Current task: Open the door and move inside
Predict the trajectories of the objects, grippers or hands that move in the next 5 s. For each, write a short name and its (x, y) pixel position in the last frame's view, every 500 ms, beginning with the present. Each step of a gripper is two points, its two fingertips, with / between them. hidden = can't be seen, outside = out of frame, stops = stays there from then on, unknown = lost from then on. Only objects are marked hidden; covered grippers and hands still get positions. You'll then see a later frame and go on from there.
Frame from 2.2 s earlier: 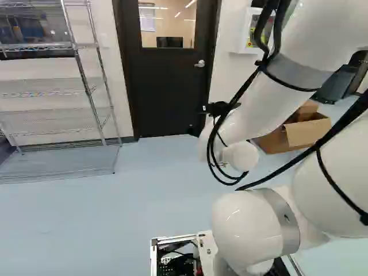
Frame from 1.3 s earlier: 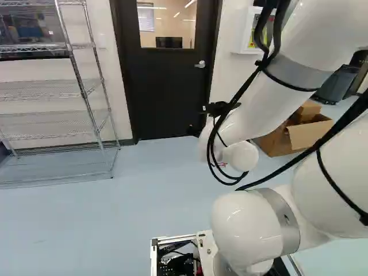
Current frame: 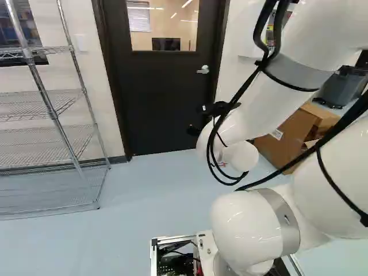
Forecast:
black door with window: (164, 78) (163, 80) (161, 83) (158, 87) (156, 91) (153, 96) (150, 98) stops
robot's right gripper: (190, 125)/(215, 124) (190, 125)/(215, 124) (190, 125)/(215, 124) (190, 125)/(215, 124) (190, 125)/(215, 124) (190, 125)/(215, 124) (190, 125)/(215, 124) (190, 120)/(214, 119) (189, 111)/(213, 110) (189, 103)/(213, 102) (189, 95)/(213, 94)

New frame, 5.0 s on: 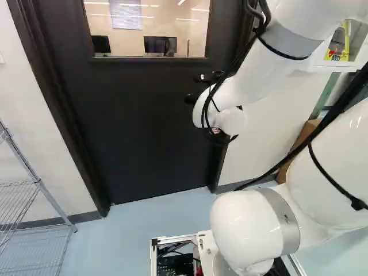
black door with window: (150, 98) (150, 98) (150, 98) (150, 98) (150, 98) (150, 98) (149, 98) (149, 98) (148, 97) (146, 96) (143, 96)
robot's right gripper: (189, 95)/(213, 94) (188, 87)/(213, 87) (188, 81)/(212, 81) (190, 81)/(213, 81) (191, 87)/(214, 87) (193, 93)/(216, 94) (193, 99)/(215, 99) (193, 99)/(215, 100) (195, 99)/(216, 102) (192, 98)/(213, 101) (189, 95)/(209, 98)

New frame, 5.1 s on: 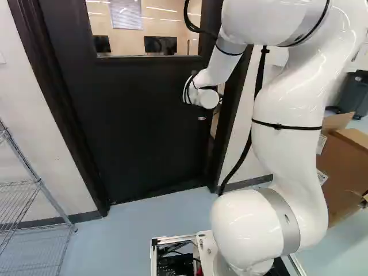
black door with window: (143, 95) (139, 94) (136, 93) (133, 92) (130, 90) (128, 89) stops
robot's right gripper: (189, 94)/(208, 98) (186, 92)/(205, 96) (182, 90)/(200, 94) (173, 90)/(190, 92) (162, 91)/(180, 91) (160, 91)/(178, 90) (163, 93)/(181, 92) (166, 95)/(185, 94) (170, 98)/(190, 97) (174, 100)/(194, 99) (177, 103)/(198, 101)

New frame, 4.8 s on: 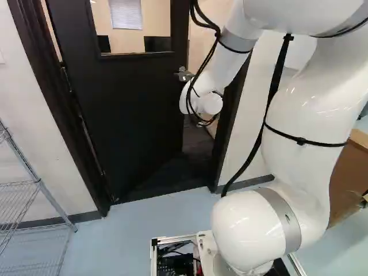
black door with window: (125, 88) (125, 88) (125, 88) (126, 88) (128, 88) (132, 88) (144, 88) (156, 87) (159, 89) (160, 91) (159, 93)
robot's right gripper: (176, 102)/(197, 100) (179, 105)/(200, 102) (183, 107)/(205, 105) stops

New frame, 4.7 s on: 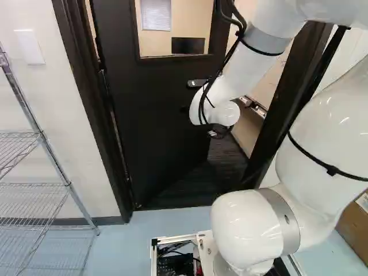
black door with window: (159, 92) (159, 94) (159, 97) (160, 100) (161, 101) (161, 101) (159, 101) (155, 100) (149, 98) (144, 97) (139, 96)
robot's right gripper: (183, 107)/(205, 105) (183, 107)/(205, 105) (183, 107)/(205, 105) (183, 107)/(205, 105) (183, 107)/(205, 105) (184, 106)/(206, 105) (188, 103)/(210, 106) (184, 101)/(205, 104) (177, 99)/(198, 102) (171, 97)/(192, 100) (165, 96)/(185, 98)

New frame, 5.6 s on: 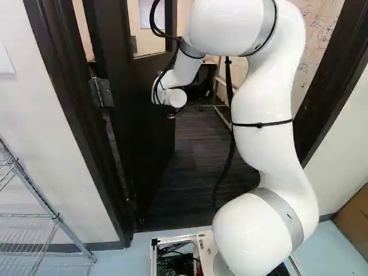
black door with window: (134, 95) (128, 95) (123, 95) (117, 95) (111, 95) (107, 95) stops
robot's right gripper: (156, 94)/(176, 96) (148, 94)/(167, 95) (140, 94)/(159, 94) (131, 95)/(151, 93) (128, 95)/(147, 93) (133, 95)/(152, 93) (140, 94)/(160, 93) (148, 94)/(167, 93) (156, 94)/(175, 93) (163, 94)/(181, 93) (169, 94)/(188, 93)

